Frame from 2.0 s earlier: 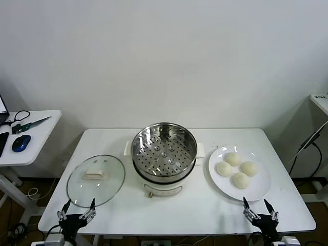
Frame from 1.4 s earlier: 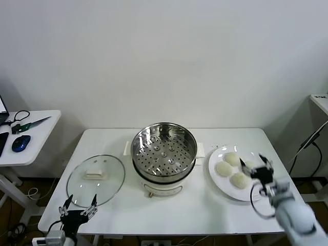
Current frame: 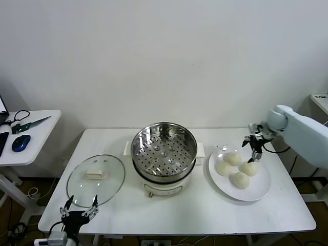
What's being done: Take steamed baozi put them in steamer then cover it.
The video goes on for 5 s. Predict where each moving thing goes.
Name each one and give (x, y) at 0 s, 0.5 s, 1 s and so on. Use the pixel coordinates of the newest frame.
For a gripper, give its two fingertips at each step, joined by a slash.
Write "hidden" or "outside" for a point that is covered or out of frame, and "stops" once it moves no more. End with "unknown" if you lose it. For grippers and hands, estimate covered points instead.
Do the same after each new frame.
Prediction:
white baozi: (233, 159) (233, 159) (233, 159) (211, 149) (189, 139) (170, 132) (166, 138) (164, 141) stops
robot's right gripper: (240, 150)/(245, 166) (235, 151)/(238, 167) (234, 153)/(236, 165) (223, 124)/(228, 137) (174, 117)/(188, 126) (161, 131)/(176, 135) (159, 138)/(173, 142) (159, 132)/(176, 138) (205, 119)/(218, 135) (234, 147)/(240, 165) (229, 158)/(232, 175)

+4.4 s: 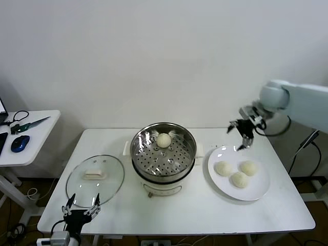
white baozi: (223, 169) (223, 169) (223, 169) (223, 165) (215, 143) (186, 123) (154, 138) (147, 149) stops
robot's right gripper: (233, 142)/(240, 160) (231, 156)/(234, 174) (226, 161)/(228, 177) (225, 160)/(226, 172) (220, 125)/(222, 138) (174, 120)/(176, 134) (153, 137)/(155, 151) (150, 144)/(151, 158) (152, 138)/(155, 156) (209, 129)/(215, 147) (244, 156)/(251, 174)

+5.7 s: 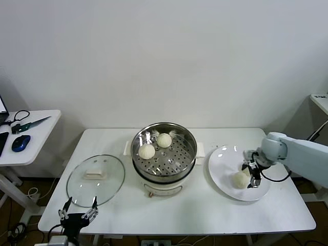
white baozi: (240, 180) (232, 158) (224, 136) (193, 133) (170, 159) (164, 166) (162, 167) stops
robot's right gripper: (243, 171)/(247, 189) (241, 172)/(244, 186) (220, 126)/(228, 139) (173, 136)/(189, 143) (158, 162)/(174, 164) (152, 166)/(172, 168) (187, 131)/(206, 141) (240, 138)/(250, 155) (251, 152)/(258, 169) (249, 158)/(254, 175) (249, 161)/(252, 174)

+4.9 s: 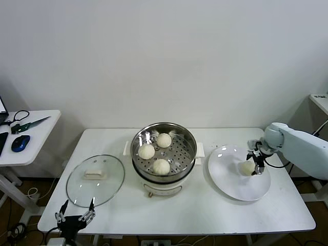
white baozi: (249, 168) (248, 165) (227, 131) (210, 139) (193, 146) (179, 152) stops
robot's left gripper: (68, 199)/(92, 198) (67, 199)/(92, 197) (70, 196)/(94, 195) (70, 195)/(95, 194) (69, 195)/(93, 194) (68, 195)/(92, 194) (68, 194)/(93, 193) (71, 187)/(96, 186) (66, 177)/(91, 178) (51, 166)/(76, 172) (79, 174)/(89, 183)
robot's right gripper: (249, 161)/(253, 175) (249, 156)/(252, 169) (220, 122)/(223, 136) (185, 131)/(187, 146) (181, 142)/(183, 156) (180, 144)/(183, 160) (176, 133)/(178, 152) (201, 97)/(190, 113) (237, 105)/(220, 114) (270, 164)/(251, 166) (272, 192)/(251, 191)

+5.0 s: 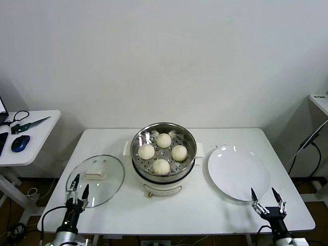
glass lid with white handle: (96, 181) (96, 181) (96, 181) (95, 181) (88, 174) (89, 154) (110, 142) (131, 144) (153, 146) (165, 148) (163, 149)
robot's left gripper: (79, 174)/(89, 183) (88, 170)/(93, 181) (88, 161)/(92, 172) (91, 165)/(92, 170) (88, 163)/(89, 164) (72, 135)/(73, 136) (115, 123)/(116, 125) (156, 127)/(157, 128) (166, 131)/(166, 132) (161, 132)/(161, 133) (159, 132)/(159, 135)
robot's right gripper: (272, 192)/(251, 191) (272, 203)/(250, 202) (271, 207)/(250, 205) (270, 206)/(248, 204) (269, 205)/(247, 203) (267, 202)/(245, 201) (265, 197)/(243, 196) (265, 196)/(243, 195) (268, 196)/(246, 195) stops

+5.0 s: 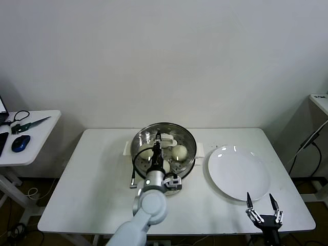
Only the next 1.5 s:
robot's left gripper: (159, 132)/(159, 135) (157, 130)/(161, 142) (129, 130)/(146, 144) (90, 151)/(113, 156)
robot's right gripper: (269, 197)/(247, 196) (269, 197)/(247, 195) (267, 194)/(245, 192) (263, 192)/(241, 191)

